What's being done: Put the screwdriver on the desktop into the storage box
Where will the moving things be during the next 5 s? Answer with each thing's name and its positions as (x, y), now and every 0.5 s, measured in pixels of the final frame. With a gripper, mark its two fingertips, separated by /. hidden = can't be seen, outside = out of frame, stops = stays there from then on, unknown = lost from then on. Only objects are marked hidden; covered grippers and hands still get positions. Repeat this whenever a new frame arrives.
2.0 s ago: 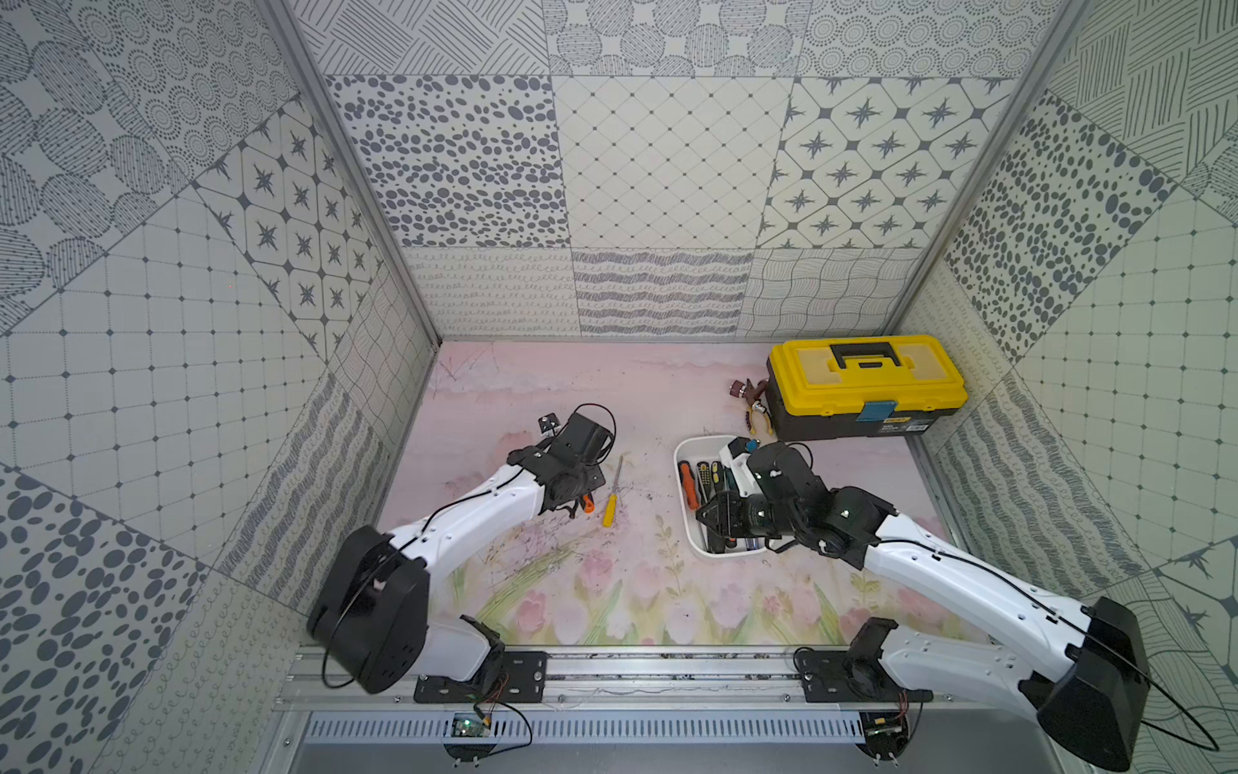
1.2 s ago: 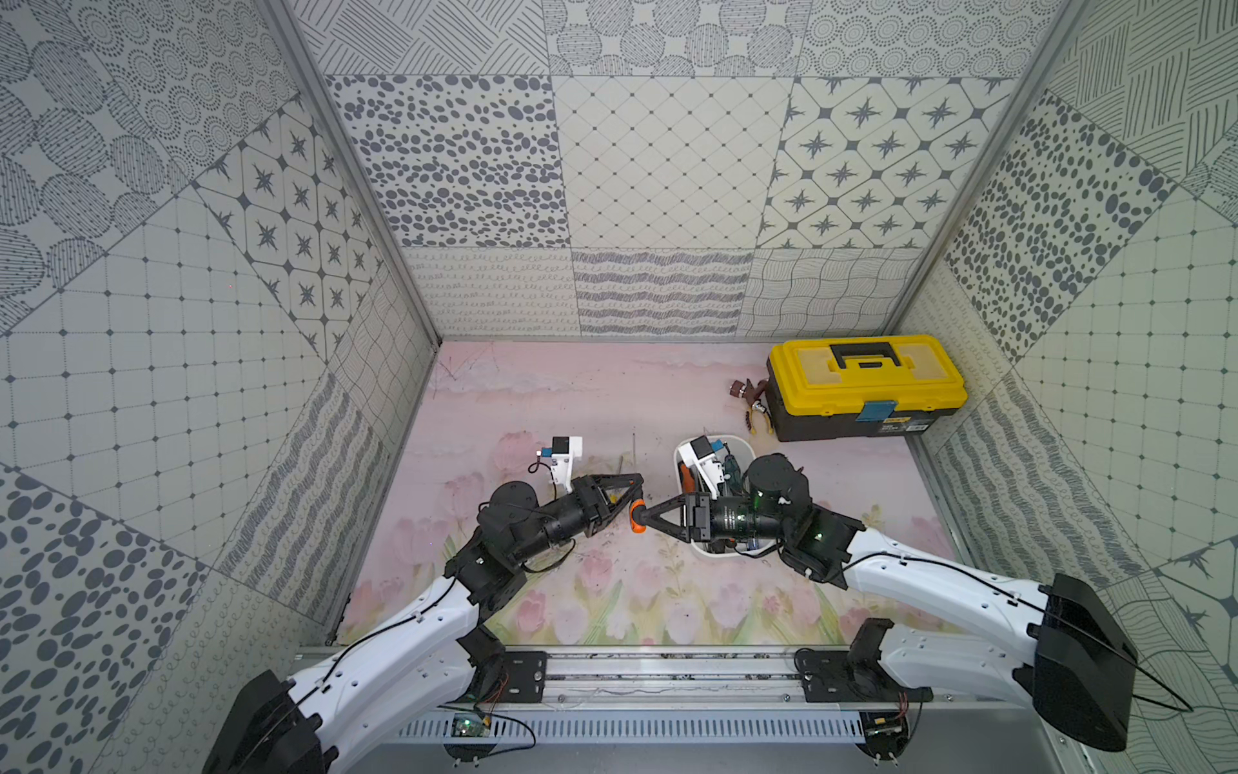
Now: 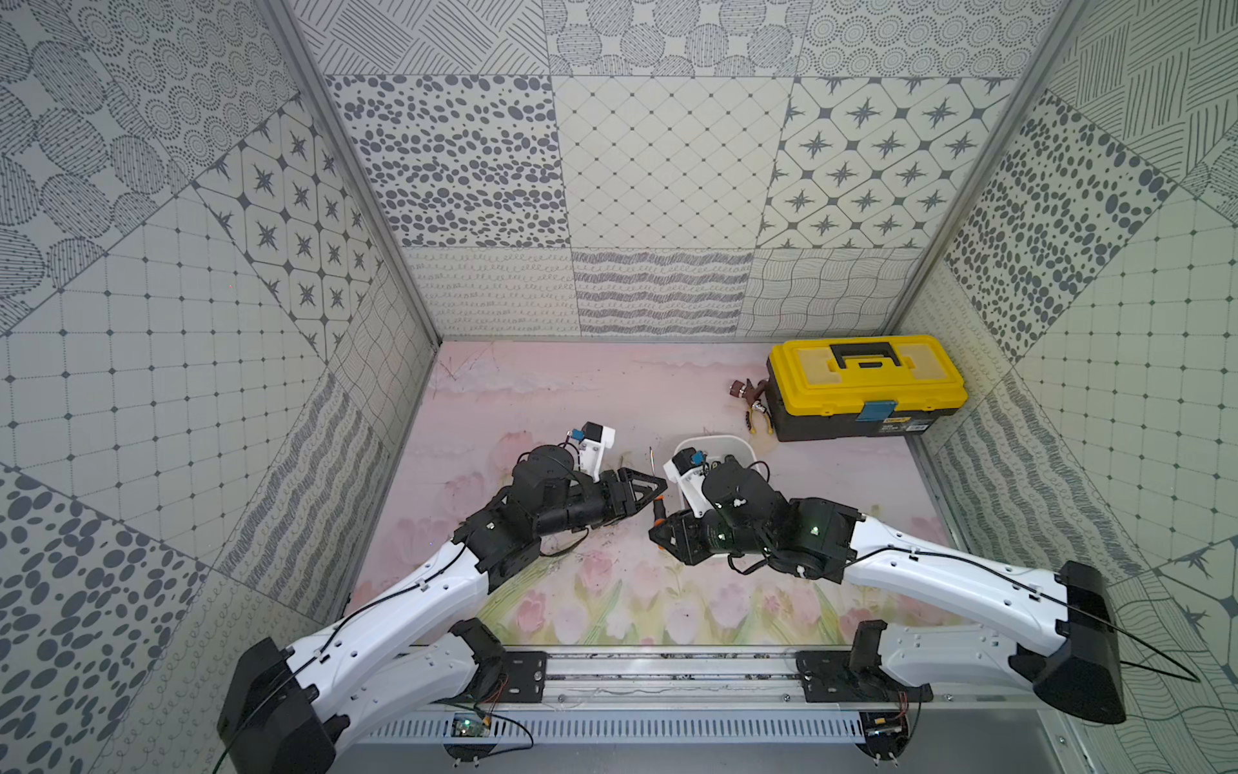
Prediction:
orange and black screwdriver: (658, 501) (656, 509) (653, 514) (650, 518) (652, 514) (667, 514) (719, 518) (724, 525) (727, 526) hidden hidden
robot's left gripper: (652, 492)/(666, 485) (663, 510)/(667, 509) (652, 511)/(658, 508) (652, 502)/(656, 499) (652, 497)/(656, 495) (635, 490)/(653, 480) (604, 500)/(630, 489) (598, 511)/(626, 501) (606, 492)/(629, 484) (606, 504)/(615, 502) (606, 509)/(613, 506)
robot's right gripper: (650, 535)/(662, 530) (652, 538)/(665, 532) (668, 515)/(688, 511) (658, 521)/(668, 520) (654, 523)/(658, 522) (664, 520)/(671, 521) (718, 513)/(731, 516) (718, 520)/(745, 523) (712, 523)/(735, 524) (708, 526)/(724, 527) (694, 521)/(708, 521)

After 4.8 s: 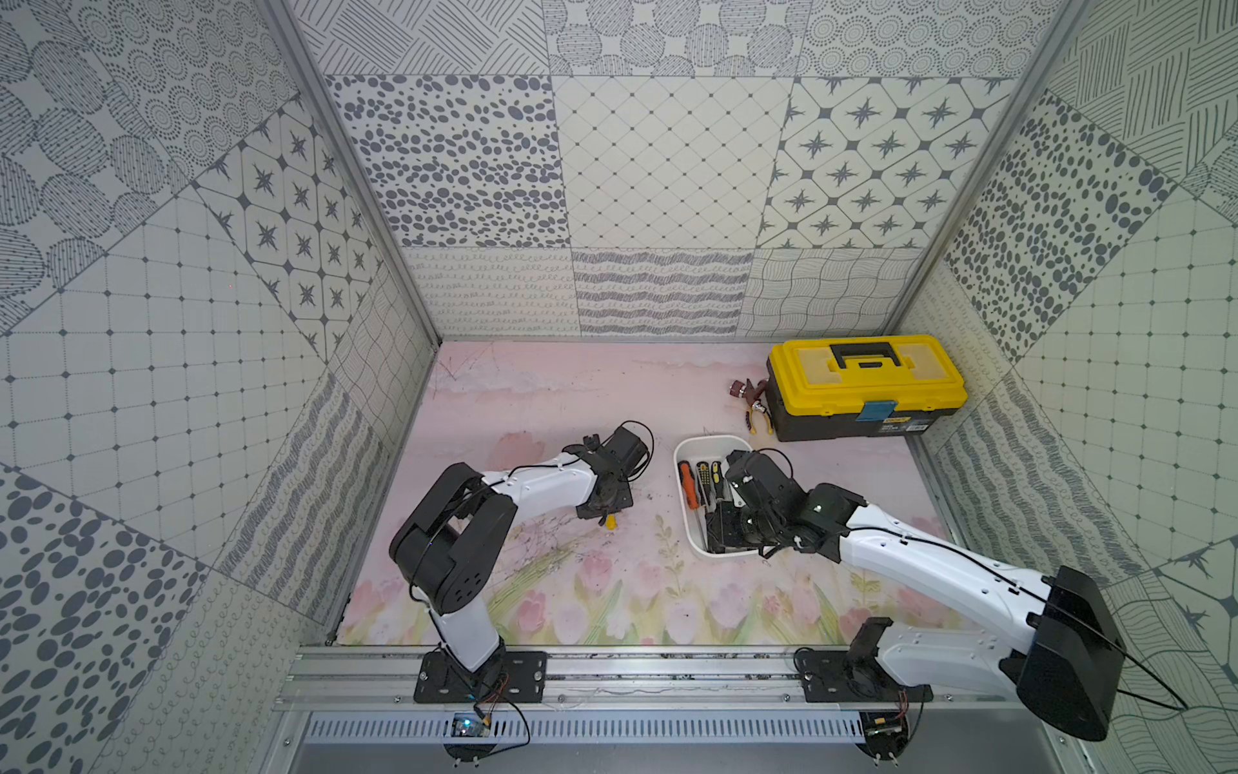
yellow screwdriver: (613, 499) (631, 497) (648, 497) (656, 496) (658, 500) stops
robot's left gripper: (604, 504)/(610, 503) (631, 502)/(636, 499) (659, 498)/(661, 496) (659, 500)/(660, 498) (653, 496)/(663, 489) (667, 508)/(678, 504) (671, 512)/(676, 511) stops
robot's right gripper: (708, 527)/(721, 528) (670, 516)/(688, 517) (658, 514)/(670, 514) (654, 519)/(657, 519) (657, 524)/(662, 522) (664, 531)/(671, 528) (662, 532)/(673, 527) (659, 532)/(671, 529) (661, 532)/(666, 531) stops

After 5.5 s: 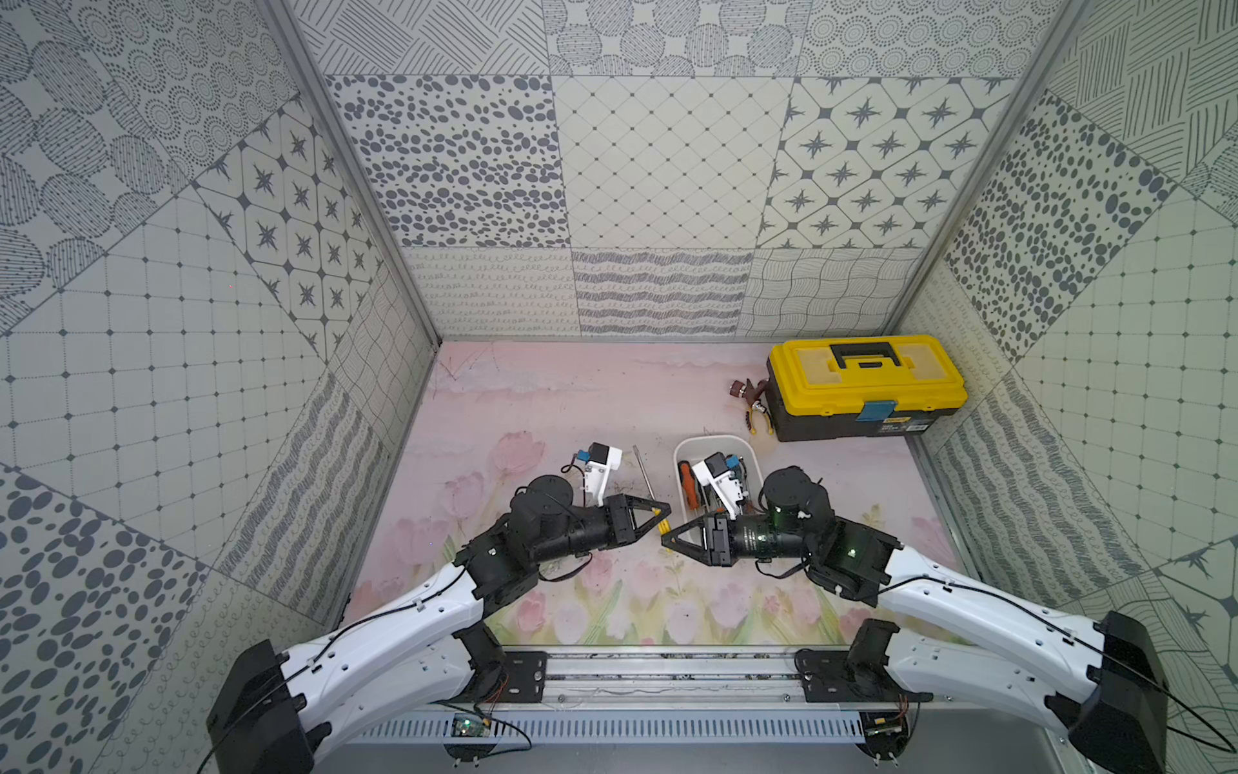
yellow screwdriver: (658, 509) (658, 509) (658, 509) (658, 509) (657, 510) (654, 513) (654, 511) (655, 510) (656, 509) (684, 500) (703, 500)
robot's left gripper: (664, 510)/(669, 509) (664, 511)/(669, 509) (665, 512)/(670, 510) (664, 513)/(669, 511) (664, 513)/(669, 511) (658, 517)/(663, 515) (662, 512)/(667, 511) (662, 512)/(666, 510) (663, 512)/(667, 511) (647, 511)/(673, 502) (638, 519)/(670, 512)
robot's right gripper: (662, 542)/(668, 539) (664, 540)/(668, 539) (661, 538)/(670, 535) (668, 530)/(669, 530) (669, 530)/(670, 530) (670, 529)/(672, 528) (686, 527)/(688, 526) (660, 536)/(679, 531) (656, 533)/(660, 533) (671, 523)/(677, 522) (714, 519)/(724, 520)

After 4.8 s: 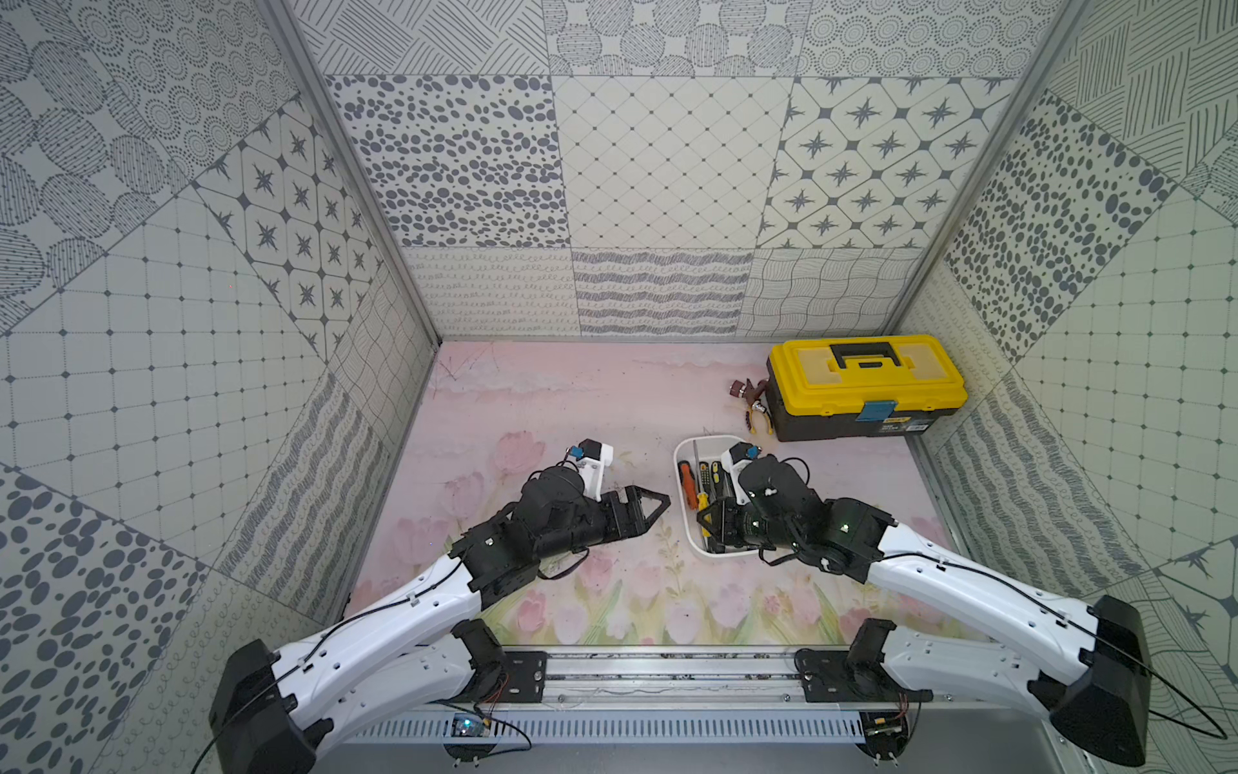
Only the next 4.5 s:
yellow screwdriver: (700, 495) (708, 507) hidden hidden (675, 519) stops
robot's left gripper: (638, 509)/(668, 501) (631, 523)/(665, 517) (625, 524)/(661, 518) (626, 526)/(661, 520) (625, 526)/(661, 520) (617, 505)/(660, 499) (522, 440)/(573, 428) (469, 482)/(515, 467) (492, 467)/(537, 460) (497, 459)/(543, 454)
robot's right gripper: (699, 516)/(708, 516) (708, 515)/(717, 516) (692, 518)/(701, 518) (677, 536)/(686, 535) (667, 539)/(683, 538) (672, 501)/(709, 499) (800, 454)/(853, 465) (843, 457)/(890, 480) (800, 437)/(845, 443) (798, 439)/(843, 443)

